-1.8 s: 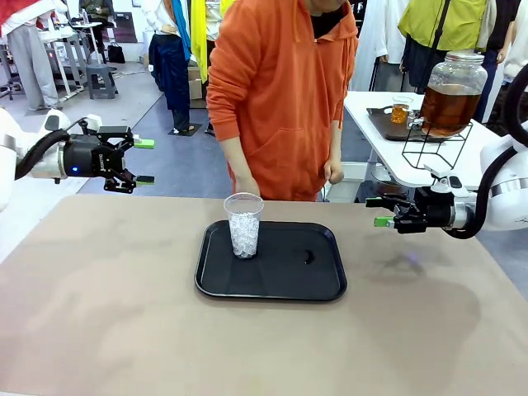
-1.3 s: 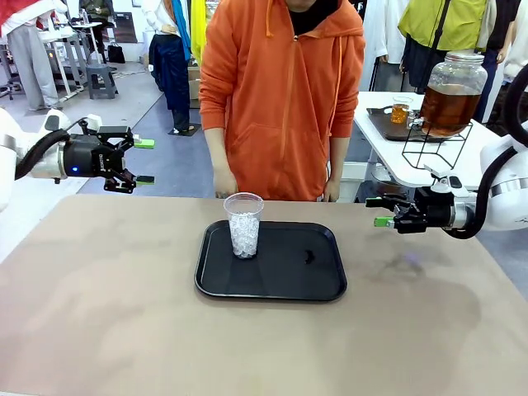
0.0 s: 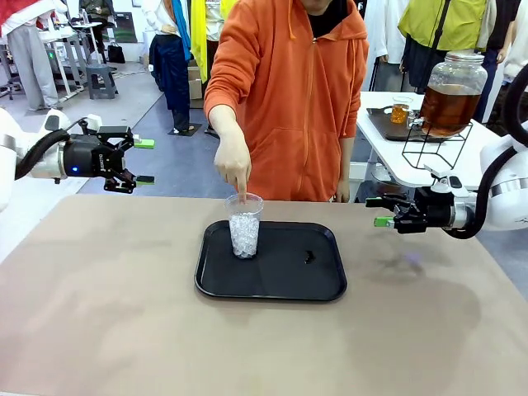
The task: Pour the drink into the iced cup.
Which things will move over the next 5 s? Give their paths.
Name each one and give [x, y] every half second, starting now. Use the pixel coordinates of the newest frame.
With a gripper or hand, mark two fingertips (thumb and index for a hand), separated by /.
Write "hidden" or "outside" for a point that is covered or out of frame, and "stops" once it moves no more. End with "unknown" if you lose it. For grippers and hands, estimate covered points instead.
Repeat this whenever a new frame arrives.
hand on the left: [248, 178]/[243, 203] [245, 175]/[242, 200] [242, 174]/[240, 199] [239, 174]/[238, 199] [237, 174]/[236, 199] stops
hand on the right: [338, 202]/[342, 207] [334, 202]/[338, 206] [329, 201]/[334, 206] [324, 202]/[329, 207] [320, 202]/[325, 208] stops
robot's left gripper: [154, 147]/[155, 179] [154, 146]/[155, 177] [148, 159]/[155, 172] [146, 168]/[155, 177] [148, 177]/[157, 174] [157, 196]/[161, 175] [160, 200]/[164, 179] [164, 204]/[168, 183] [185, 218]/[188, 198] [206, 227]/[208, 207] [215, 230]/[218, 210]

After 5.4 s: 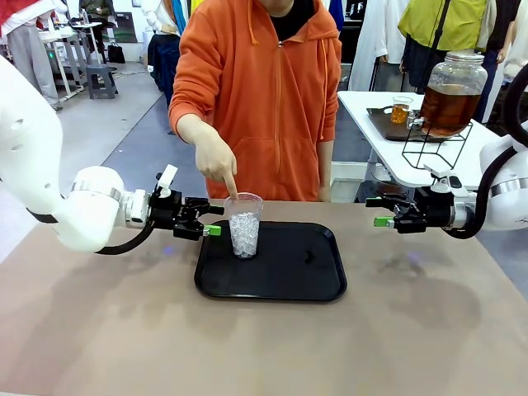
clear plastic cup with ice: [244, 225] [244, 225] [244, 225] [244, 225] [244, 225] [246, 225] [248, 198] [250, 165] stops
hand on the left: [236, 175]/[237, 200] [235, 139]/[232, 158] [208, 191]/[201, 198] [210, 198]/[204, 205] [209, 200]/[203, 207] [210, 202]/[204, 208] [216, 201]/[210, 208] [223, 200]/[217, 207] [229, 197]/[223, 204] [240, 196]/[235, 202] [236, 175]/[254, 175]
hand on the right: [318, 202]/[323, 208] [320, 202]/[324, 208] [319, 202]/[324, 208] [318, 202]/[323, 208] [318, 202]/[323, 208] [321, 202]/[326, 208] [326, 202]/[331, 208] [331, 201]/[336, 207] [333, 201]/[338, 207] stops
robot's left gripper: [222, 232]/[225, 212] [229, 233]/[233, 212] [235, 235]/[240, 214] [241, 237]/[246, 215] [246, 239]/[250, 218] [251, 235]/[254, 221] [253, 225]/[256, 210] [257, 175]/[257, 163] [257, 170]/[256, 158] stops

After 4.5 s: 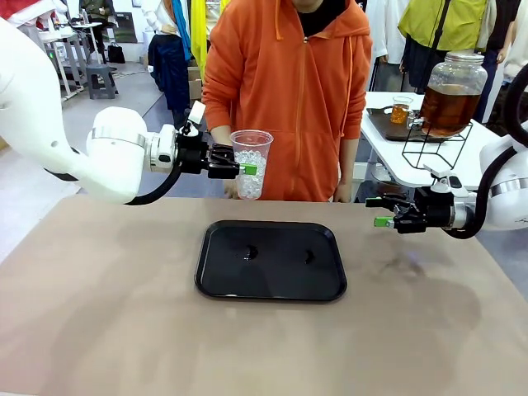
clear plastic cup with ice: [251, 163] [251, 163] [251, 163] [251, 163] [250, 163] [250, 163] [251, 163] [252, 164] [257, 165] [265, 166] [285, 163]
hand on the left: [240, 196]/[235, 202] [236, 175]/[254, 175] [231, 154]/[273, 148] [231, 150]/[275, 143] [232, 150]/[274, 144] [233, 150]/[273, 145] [234, 149]/[273, 144] [234, 149]/[274, 146] [240, 151]/[278, 146] [251, 153]/[284, 143] [276, 151]/[304, 138]
hand on the right: [335, 201]/[340, 207] [336, 201]/[341, 207] [338, 201]/[343, 206] [338, 201]/[343, 206] [338, 201]/[343, 206] [338, 201]/[343, 206] [338, 201]/[343, 206] [337, 201]/[342, 206] [335, 200]/[340, 205] [332, 199]/[337, 203] [332, 187]/[337, 191]
robot's left gripper: [257, 170]/[256, 159] [257, 170]/[256, 159] [257, 170]/[256, 159] [257, 170]/[256, 159] [258, 170]/[257, 159] [257, 170]/[256, 159] [242, 172]/[241, 157] [200, 190]/[202, 174] [174, 204]/[178, 187] stops

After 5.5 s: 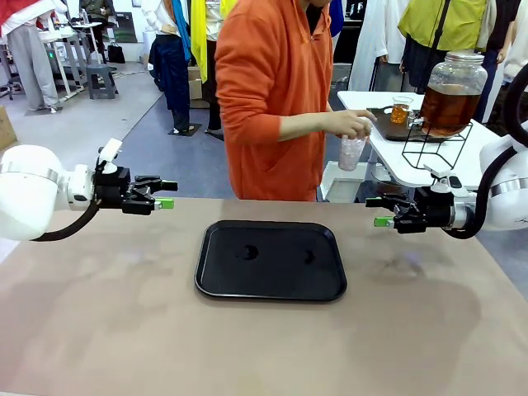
clear plastic cup with ice: [354, 144] [375, 141] [387, 141] [395, 139] [398, 140] stops
hand on the left: [363, 134]/[376, 120] [396, 115]/[404, 108] [402, 113]/[409, 107] [410, 111]/[416, 105] [415, 115]/[419, 110] [417, 116]/[421, 111] [420, 116]/[424, 111] [423, 118]/[427, 113] stops
hand on the right: [344, 134]/[349, 139] [372, 138]/[379, 128] [386, 137]/[392, 127] [395, 135]/[401, 126] [395, 136]/[405, 125] stops

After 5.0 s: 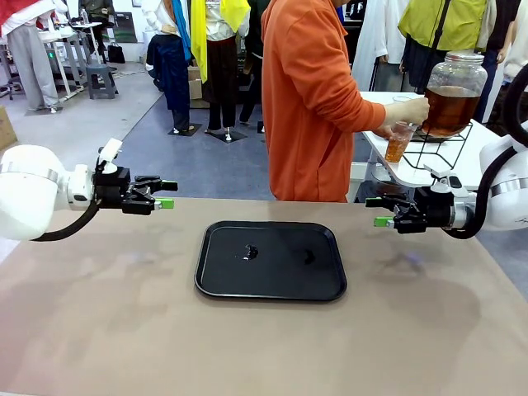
clear plastic cup with ice: [399, 141] [399, 141] [399, 141] [399, 141] [395, 141] [387, 140] [377, 139] [396, 104] [408, 116] stops
hand on the left: [423, 119]/[428, 114] [423, 119]/[428, 114] [423, 119]/[427, 114] [416, 118]/[421, 113] [422, 120]/[427, 112] [414, 133]/[418, 131] [402, 148]/[405, 156] [367, 178]/[366, 189] [358, 186]/[355, 198] [353, 186]/[350, 197] [350, 188]/[347, 199]
hand on the right: [394, 137]/[407, 127] [394, 137]/[407, 127] [394, 137]/[407, 127] [394, 137]/[406, 127] [392, 136]/[403, 128] [383, 136]/[394, 127] [372, 137]/[383, 125] [395, 102]/[405, 94] [404, 112]/[415, 104] [407, 114]/[416, 106] outside

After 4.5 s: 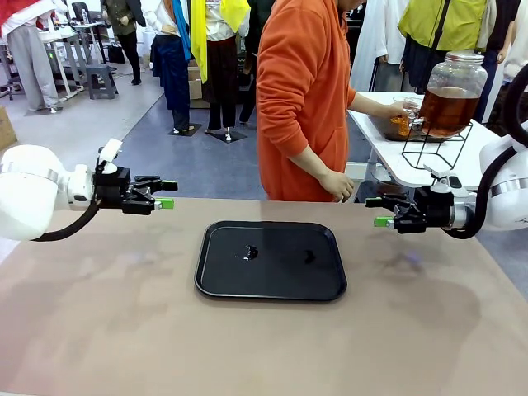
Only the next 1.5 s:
hand on the left: [353, 186]/[350, 197] [350, 188]/[347, 199] [347, 191]/[344, 201] [345, 193]/[342, 202]

